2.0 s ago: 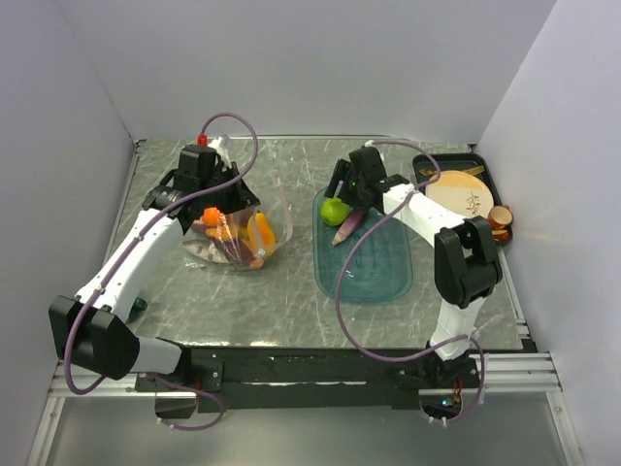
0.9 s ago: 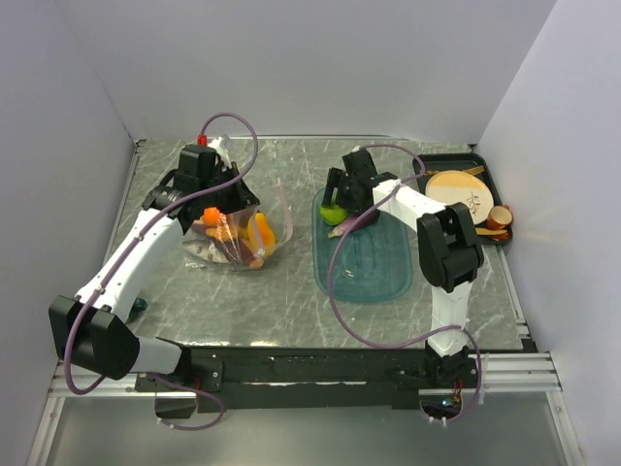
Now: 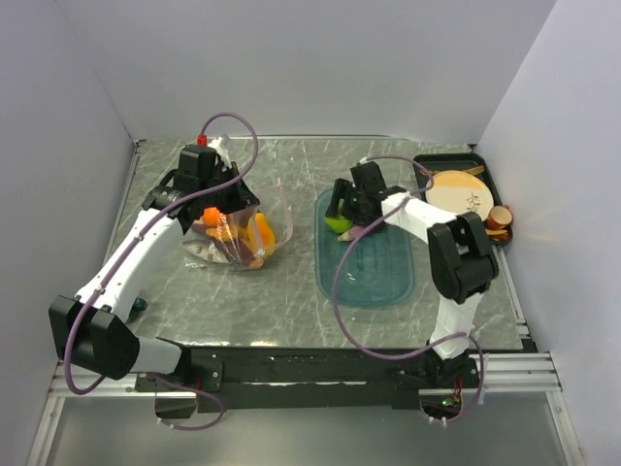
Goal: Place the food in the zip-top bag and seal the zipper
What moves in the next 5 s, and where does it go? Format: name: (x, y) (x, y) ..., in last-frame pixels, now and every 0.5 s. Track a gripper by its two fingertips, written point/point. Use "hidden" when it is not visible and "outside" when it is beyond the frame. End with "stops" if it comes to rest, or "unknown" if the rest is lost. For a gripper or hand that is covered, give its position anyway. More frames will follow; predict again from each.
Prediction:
green apple: (339, 219) (332, 206) (295, 205) (272, 212) (270, 220) (274, 226) (274, 226) (274, 225) (255, 216) (245, 219) (243, 222)
purple eggplant: (362, 228) (354, 219) (352, 220) (352, 220) (352, 220) (352, 220) (352, 220) (352, 220) (352, 220) hidden hidden
robot's right gripper: (329, 214)/(353, 221) (327, 198)/(350, 206) (281, 206)/(303, 210) (260, 213)/(282, 215) (254, 216)/(276, 218) (259, 216)/(284, 217) (279, 215)/(296, 216) (300, 226)/(300, 226) (271, 222)/(271, 222) (264, 218)/(266, 218) (325, 199)/(345, 207)

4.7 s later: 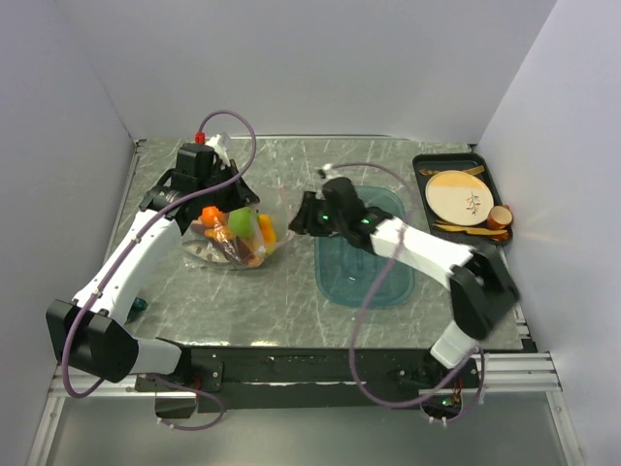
teal plastic tray: (365, 248) (365, 248) (365, 248) (365, 248) (365, 248) (365, 248) (365, 248) (365, 248) (365, 247) (371, 238) (373, 235)
robot's right gripper: (289, 225)/(301, 226) (350, 213)/(369, 225) (346, 209)/(365, 221) (343, 213)/(360, 223) (344, 218)/(352, 222) (338, 221)/(355, 229) (327, 217)/(347, 227) (335, 217)/(354, 229) (342, 220)/(354, 228) (343, 223)/(348, 225) (353, 233)/(357, 235)

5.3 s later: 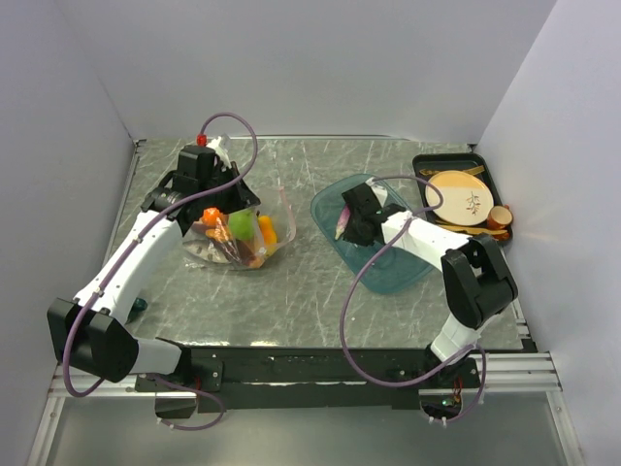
purple eggplant: (345, 216) hidden (341, 217) (341, 217) (342, 218) (344, 221) (310, 221) (292, 223) (277, 216) (269, 216) (263, 219)
robot's right gripper: (349, 239)/(353, 240) (324, 239)/(330, 241) (331, 223)/(347, 227) (332, 224)/(349, 229) (334, 226)/(344, 228) (341, 224)/(351, 227) (308, 233)/(316, 233) (294, 243)/(300, 241) (279, 237)/(286, 235) (269, 231)/(276, 231) (263, 230)/(269, 232)

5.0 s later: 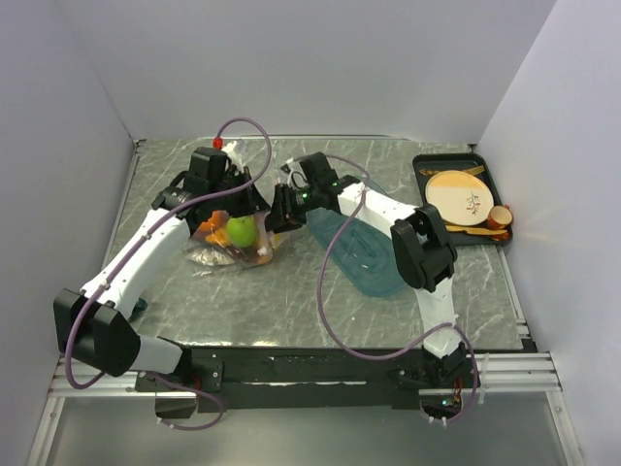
green apple: (242, 231) (242, 234) (243, 238) (243, 241) (244, 243) (244, 243) (246, 243) (250, 243) (253, 241) (255, 236) (262, 234)
purple eggplant: (263, 219) (261, 221) (261, 223) (260, 225) (260, 225) (260, 225) (263, 224) (268, 221) (273, 217) (279, 212) (285, 210)
clear zip-top bag with food: (238, 234) (239, 235) (239, 236) (240, 237) (242, 238) (243, 237) (245, 237) (248, 236) (253, 233) (259, 227) (265, 222)
robot's left gripper: (270, 207)/(270, 207) (270, 209)/(270, 209) (272, 205)/(272, 205) (272, 203)/(272, 203) (271, 204)/(271, 204) (272, 204)/(272, 204) (274, 203)/(274, 203) (288, 205)/(289, 204) (273, 216)/(297, 207) (246, 245)/(275, 240) (263, 253)/(293, 257)
robot's right gripper: (262, 231)/(269, 233) (259, 216)/(265, 220) (256, 227)/(263, 230) (263, 235)/(280, 236) (289, 215)/(305, 218) (291, 232)/(300, 235) (291, 228)/(291, 228) (294, 232)/(294, 232) (298, 229)/(298, 229) (299, 223)/(299, 223) (304, 213)/(304, 213)

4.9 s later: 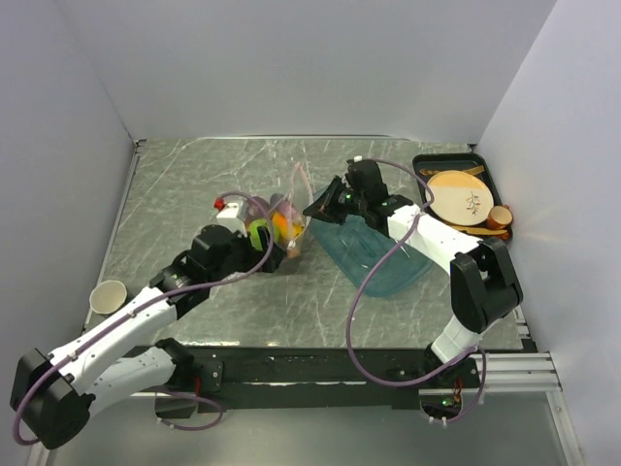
purple eggplant: (285, 210) (284, 210) (283, 210) (284, 211) (285, 212) (292, 220) stops
robot's left gripper: (256, 250)/(285, 251) (259, 261)/(290, 263) (265, 252)/(295, 252) (284, 247)/(286, 247) (281, 243)/(281, 243) (276, 247)/(276, 247) (261, 250)/(277, 242) (281, 267)/(290, 255) (289, 272)/(295, 259) (297, 265)/(299, 253) (298, 259)/(299, 253)
robot's right gripper: (304, 213)/(304, 213) (304, 214)/(304, 214) (302, 213)/(302, 213) (301, 211)/(301, 211) (300, 210)/(301, 211) (306, 210)/(309, 213) (323, 210)/(328, 213) (331, 212)/(336, 216) (338, 222)/(343, 225) (339, 222)/(345, 225) (340, 228)/(345, 231)

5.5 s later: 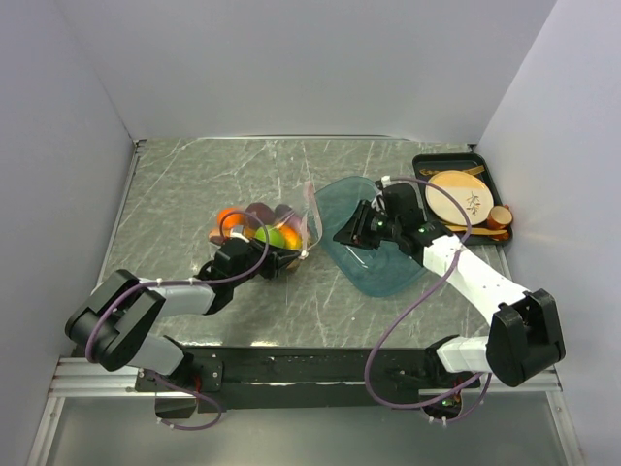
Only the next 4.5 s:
robot's left gripper: (298, 252)/(298, 252) (297, 253)/(297, 253) (297, 254)/(297, 254) (297, 255)/(297, 255) (298, 256)/(298, 256) (295, 254)/(295, 254) (293, 257)/(293, 257) (292, 259)/(292, 259) (288, 260)/(288, 260) (277, 263)/(277, 263)
robot's right gripper: (334, 238)/(339, 240) (316, 249)/(322, 252) (306, 258)/(312, 261) (301, 255)/(307, 258) (302, 256)/(303, 257) (301, 254)/(302, 255) (301, 253)/(302, 254) (301, 249)/(302, 250) (303, 245)/(304, 246) (304, 237)/(305, 238)

